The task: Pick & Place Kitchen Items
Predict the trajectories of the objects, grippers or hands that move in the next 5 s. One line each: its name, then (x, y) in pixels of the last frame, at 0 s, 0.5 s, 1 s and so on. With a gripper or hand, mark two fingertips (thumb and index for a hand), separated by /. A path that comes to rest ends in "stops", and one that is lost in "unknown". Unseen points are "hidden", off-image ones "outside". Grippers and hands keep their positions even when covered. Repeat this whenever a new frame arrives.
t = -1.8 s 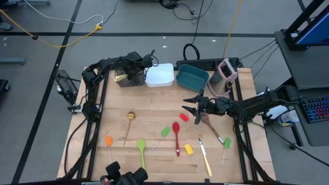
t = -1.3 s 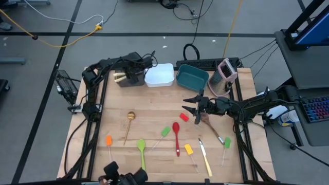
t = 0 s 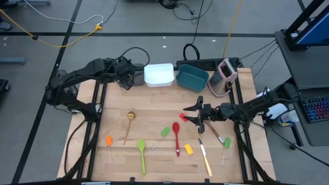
cream-handled knife: (205, 157) (205, 157) (205, 157) (205, 157) (205, 157) (205, 157) (206, 157) (206, 155) (200, 146) (190, 133) (182, 125)
robot's left gripper: (121, 71)/(126, 75) (123, 73)/(127, 77) (123, 69)/(128, 74) (129, 66)/(134, 70) (134, 62)/(139, 67) (136, 61)/(140, 65) (136, 61)/(140, 65) (135, 62)/(140, 66) (136, 66)/(140, 71) (147, 84)/(148, 90) (152, 94)/(153, 99)
robot's right gripper: (183, 117)/(183, 110) (177, 126)/(177, 119) (175, 147)/(176, 142) (185, 158)/(189, 156) (204, 169)/(210, 168) (208, 169)/(214, 167) (208, 166)/(213, 164) (210, 161)/(211, 160) (202, 152)/(203, 151) (193, 140)/(194, 139) (184, 130)/(185, 129)

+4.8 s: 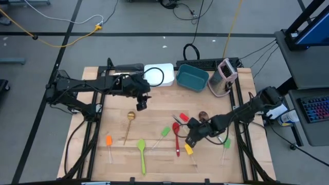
cream-handled knife: (185, 127) (176, 121) (168, 114) (163, 110) (161, 107) (161, 106) (160, 106) (160, 104) (157, 100) (147, 85) (136, 73)
robot's left gripper: (150, 91)/(151, 97) (154, 101)/(155, 107) (152, 106)/(152, 112) (151, 106)/(151, 112) (158, 104)/(158, 110) (163, 105)/(163, 111) (164, 105)/(164, 108) (164, 105)/(164, 107) (159, 101)/(159, 103) (145, 90)/(146, 92) (129, 81)/(131, 83)
robot's right gripper: (188, 134)/(189, 133) (179, 125)/(180, 123) (169, 117)/(169, 115) (162, 107)/(162, 105) (161, 107)/(161, 105) (160, 106)/(161, 104) (160, 106)/(161, 104) (161, 107)/(162, 102) (164, 110)/(165, 104) stops

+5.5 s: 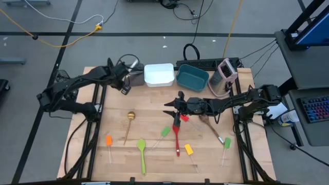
robot's left gripper: (120, 84)/(122, 85) (116, 87)/(118, 88) (116, 83)/(117, 85) (115, 78)/(116, 81) (118, 74)/(119, 76) (119, 67)/(119, 70) (119, 67)/(118, 69) (120, 66)/(119, 70) (121, 63)/(120, 69) (126, 67)/(128, 74) (127, 80)/(132, 85)

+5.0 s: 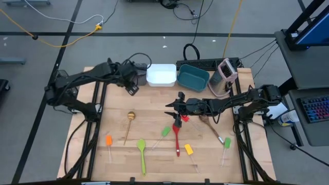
gold spoon: (128, 127) (128, 127) (128, 127) (128, 127) (128, 127) (128, 127) (128, 127) (128, 127) (128, 127) (129, 129) (138, 124)
robot's left gripper: (127, 80)/(132, 85) (126, 94)/(131, 99) (126, 109)/(130, 114) (122, 118)/(127, 122) (123, 122)/(128, 126) (126, 122)/(131, 126) (126, 123)/(130, 127) (125, 125)/(130, 129) (126, 126)/(128, 128) (128, 128)/(128, 128) (137, 124)/(137, 125)

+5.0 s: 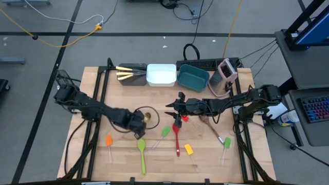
gold spoon: (138, 124) (143, 110) (147, 97) (151, 86) (153, 81) (156, 76) stops
hand on the left: outside outside outside outside outside (144, 183)/(142, 180) (144, 182)/(142, 177) (143, 179)/(142, 173) stops
robot's left gripper: (137, 124)/(137, 125) (143, 111)/(143, 111) (147, 100)/(147, 100) (151, 86)/(151, 86) (156, 75)/(156, 75) (159, 74)/(159, 74) (158, 74)/(158, 74) (157, 74)/(157, 75) stops
robot's right gripper: (165, 112)/(166, 106) (168, 113)/(169, 108) (171, 114)/(172, 109) (174, 116)/(176, 111) (179, 117)/(180, 113) stops

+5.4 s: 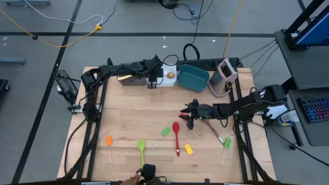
red spoon: (177, 138) (177, 138) (177, 138) (177, 138) (177, 138) (177, 138) (177, 138) (176, 138) (175, 137) (175, 131) (176, 124)
robot's left gripper: (156, 73)/(156, 77) (156, 73)/(156, 76) (164, 88)/(165, 92) (160, 105)/(161, 109) (150, 107)/(151, 111) (137, 89)/(139, 94) (136, 90)/(138, 95) (135, 93)/(136, 97) stops
robot's right gripper: (179, 115)/(180, 111) (190, 118)/(192, 115) (193, 126)/(195, 122) (191, 129)/(192, 125) (179, 126)/(180, 121) (165, 132)/(165, 126) (171, 139)/(173, 135) (177, 137)/(180, 133) (175, 134)/(177, 131) (175, 131)/(175, 130) (171, 112)/(171, 112)

